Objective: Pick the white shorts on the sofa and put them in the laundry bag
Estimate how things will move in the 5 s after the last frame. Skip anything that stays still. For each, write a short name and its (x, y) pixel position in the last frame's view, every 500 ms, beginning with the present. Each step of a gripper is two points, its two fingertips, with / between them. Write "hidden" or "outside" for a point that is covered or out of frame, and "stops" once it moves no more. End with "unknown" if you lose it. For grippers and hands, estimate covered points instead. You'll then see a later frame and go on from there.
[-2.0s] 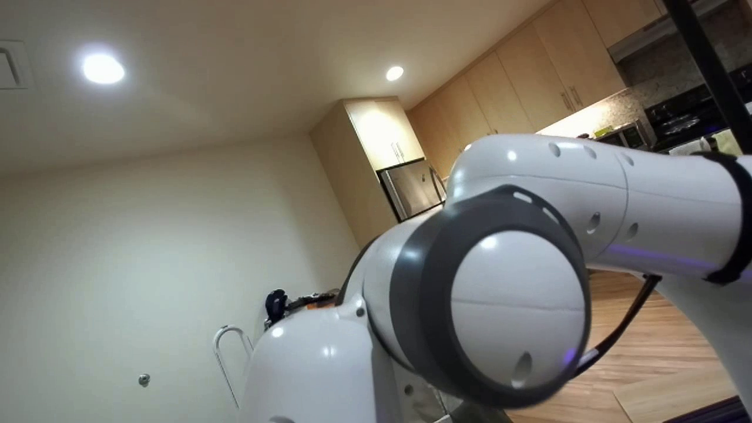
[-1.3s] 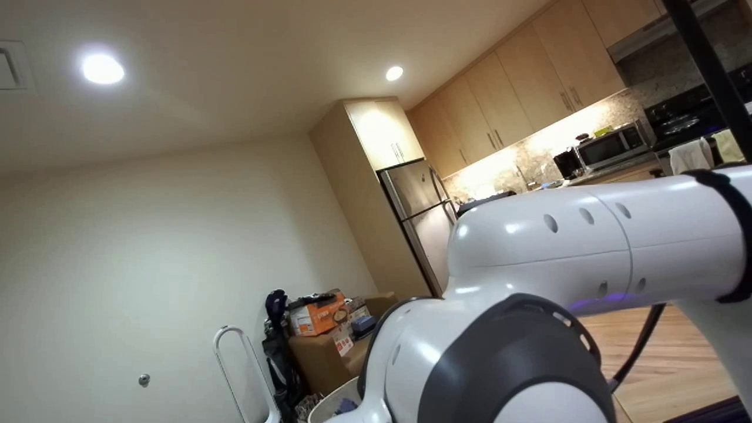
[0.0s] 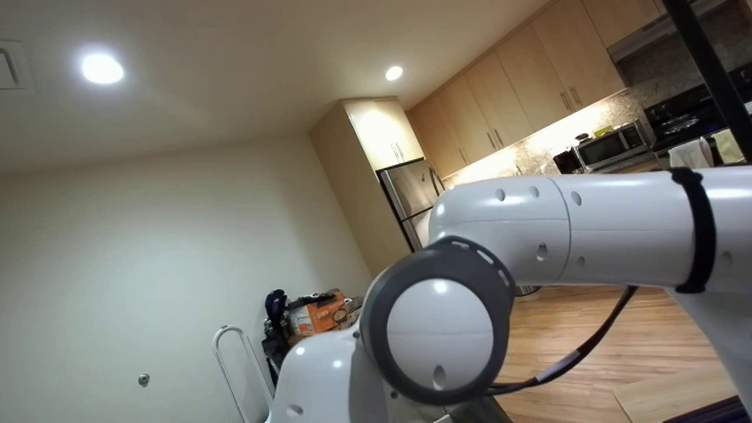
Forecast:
white shorts: hidden hidden hidden hidden hidden hidden hidden (112, 407) (224, 354) (275, 343) (346, 346)
gripper: outside outside outside outside outside outside (70, 337)/(70, 343) (91, 328)/(92, 333) (200, 217)/(201, 221) (215, 211)/(216, 215) (318, 233)/(319, 236)

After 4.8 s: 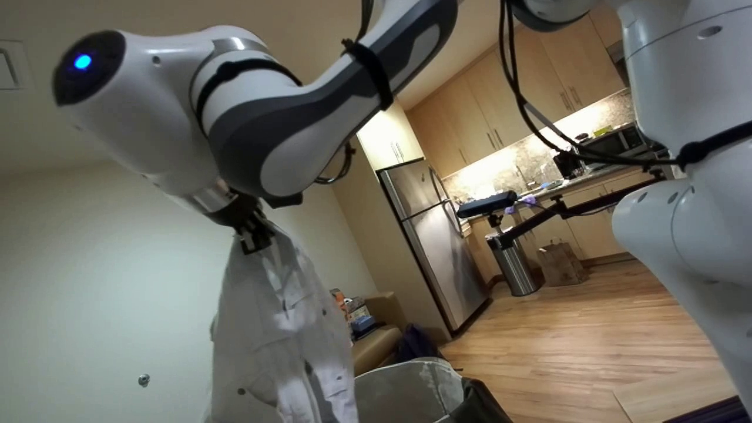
white shorts: (284, 355) (431, 336) (482, 350) (436, 353) (418, 358) (394, 345) (370, 333) (392, 356) (397, 365) (397, 372) (419, 396)
gripper: (268, 232)/(269, 235) (390, 224)/(390, 227) (441, 240)/(441, 243) (405, 250)/(404, 253) (401, 268)/(400, 271) (392, 272)/(390, 274) (357, 250)/(356, 252) (375, 274)/(374, 276) (385, 283)/(384, 286) (385, 292)/(383, 295) (415, 348)/(413, 351)

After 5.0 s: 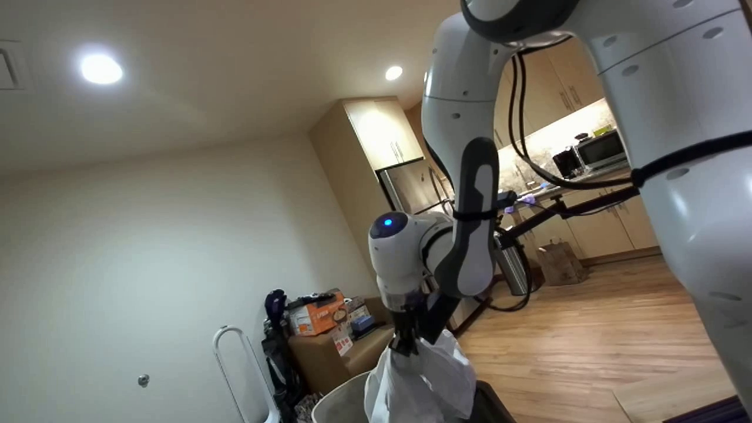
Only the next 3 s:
white shorts: (419, 396) (423, 418) (397, 418) (430, 406) (420, 407) (411, 414) (399, 419)
gripper: (415, 348)/(413, 351) outside outside (418, 416)/(415, 419) (402, 365)/(389, 376) (376, 360)/(351, 369) (388, 364)/(362, 380)

